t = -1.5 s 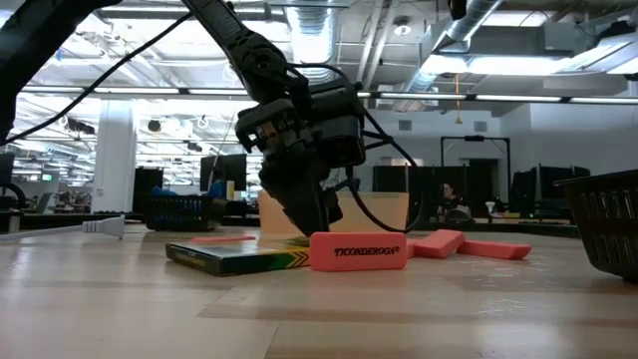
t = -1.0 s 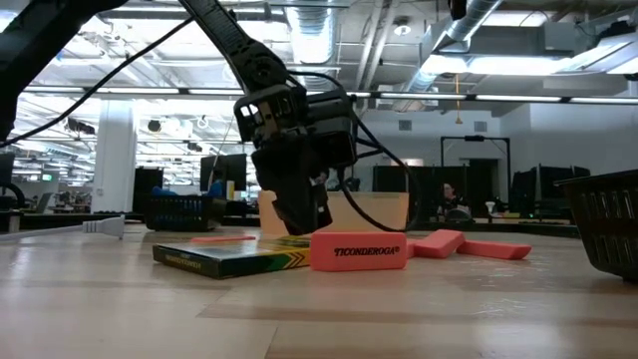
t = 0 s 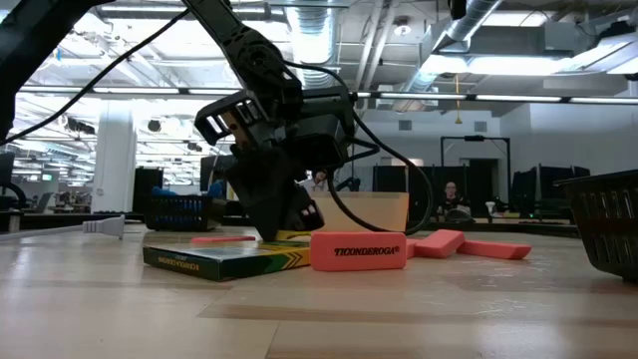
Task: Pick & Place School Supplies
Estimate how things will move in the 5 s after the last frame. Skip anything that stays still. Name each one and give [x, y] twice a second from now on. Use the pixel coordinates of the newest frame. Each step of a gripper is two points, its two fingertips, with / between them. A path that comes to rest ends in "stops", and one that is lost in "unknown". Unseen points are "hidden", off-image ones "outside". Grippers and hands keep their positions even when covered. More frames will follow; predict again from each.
yellow and green Ticonderoga box: [242, 256] [279, 217] [315, 178] [352, 139] [352, 176] [351, 210] [351, 226] stops
pink eraser: [358, 251] [382, 252] [406, 252] [431, 252] stops
robot's left gripper: [270, 244]/[265, 236] [294, 226]/[294, 226] [348, 106]/[348, 106] [329, 117]/[329, 117] [326, 154]/[326, 154] [328, 159]/[330, 153] [337, 65]/[338, 45] [378, 125]/[381, 108] [390, 180]/[394, 171] [391, 187]/[391, 186] [391, 197]/[391, 196]
robot's right gripper: outside outside outside outside outside outside outside [424, 51]/[433, 69] [421, 48]/[431, 67] [395, 7]/[402, 26] outside

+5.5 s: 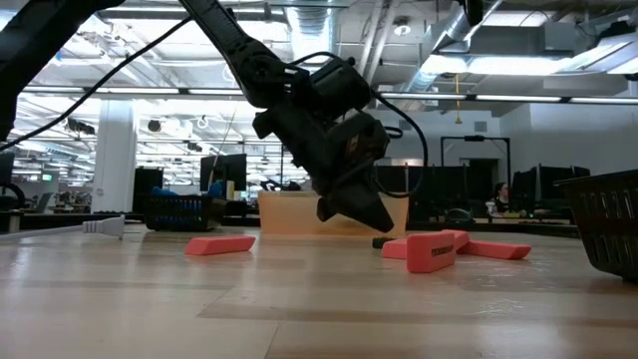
yellow and green Ticonderoga box: [404, 241] [404, 241] [410, 241] [381, 216] [377, 215] [381, 221] [375, 237] stops
robot's left gripper: [389, 227]/[389, 226] [388, 228]/[388, 228] [386, 244]/[386, 244] [357, 269]/[357, 269] [359, 264]/[359, 264] [353, 252]/[353, 252] [349, 243]/[349, 243] [353, 126]/[354, 123] outside outside outside
robot's right gripper: outside outside outside outside outside outside/[414, 13] [420, 5]/[426, 26] [455, 67]/[465, 84] [426, 163]/[435, 173] [397, 200]/[407, 211] [429, 223]/[439, 235]

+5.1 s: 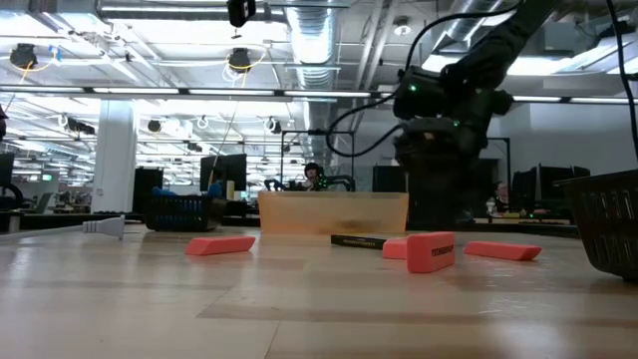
yellow and green Ticonderoga box: [374, 240] [374, 240] [374, 240] [370, 240] [364, 239] [336, 205] [327, 182] [330, 165] [325, 162] [321, 224] [321, 224]
robot's left gripper: outside outside outside outside outside outside outside outside outside outside [317, 57]/[319, 39]
robot's right gripper: [419, 219]/[430, 233] [400, 212]/[412, 228] [412, 228]/[426, 244] [401, 222]/[412, 237] [408, 229]/[408, 229] [364, 185]/[364, 185] [307, 96]/[307, 96] [324, 110]/[324, 110] [335, 124]/[336, 124] [325, 108]/[333, 124] outside

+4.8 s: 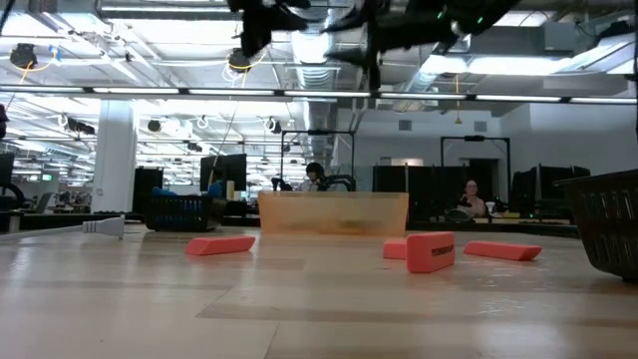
pink eraser: [431, 252] [431, 252] [431, 252] [431, 252] [431, 252] [431, 252] [431, 252] [431, 252] [426, 252] [424, 221] [424, 146]
robot's left gripper: [305, 26]/[307, 6] [320, 91]/[325, 79] [195, 86]/[200, 82] [140, 101]/[143, 101] [122, 131]/[124, 133] [123, 139]/[124, 142] [126, 139]/[128, 141] [129, 139]/[131, 141] stops
robot's right gripper: [322, 29]/[324, 49] outside outside/[407, 14] [399, 29]/[373, 50] [438, 178]/[404, 187] [436, 195]/[402, 203] [465, 239]/[427, 243] [440, 232]/[411, 236] [439, 242]/[406, 246] [414, 270]/[408, 270] [352, 166]/[349, 169]

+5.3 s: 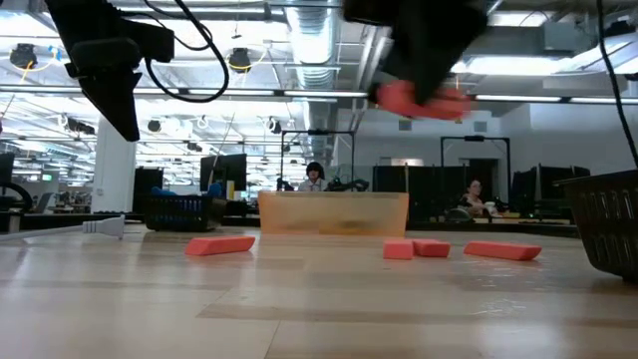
robot's left gripper: [134, 139]/[136, 139] [137, 139]/[140, 139] [139, 139]/[142, 139] [150, 136]/[154, 135] [252, 59]/[259, 42] outside outside outside outside outside outside
robot's right gripper: [438, 113]/[434, 117] outside outside outside outside outside outside outside outside outside outside

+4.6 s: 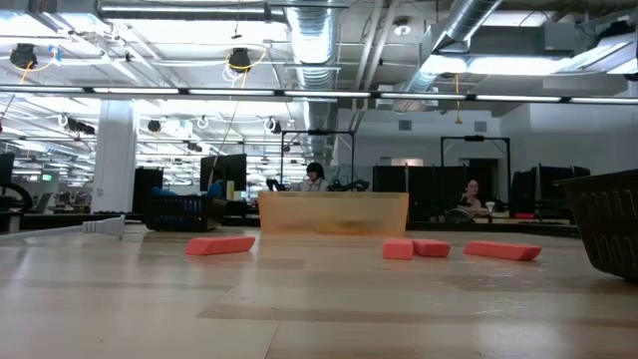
robot's left gripper: outside outside [196, 77]/[189, 57] [185, 85]/[173, 63] [189, 74]/[177, 51] [187, 70]/[174, 47] [188, 67]/[175, 43] [189, 86]/[176, 66] [208, 125]/[196, 110] [210, 176]/[208, 175] [221, 214]/[220, 213]

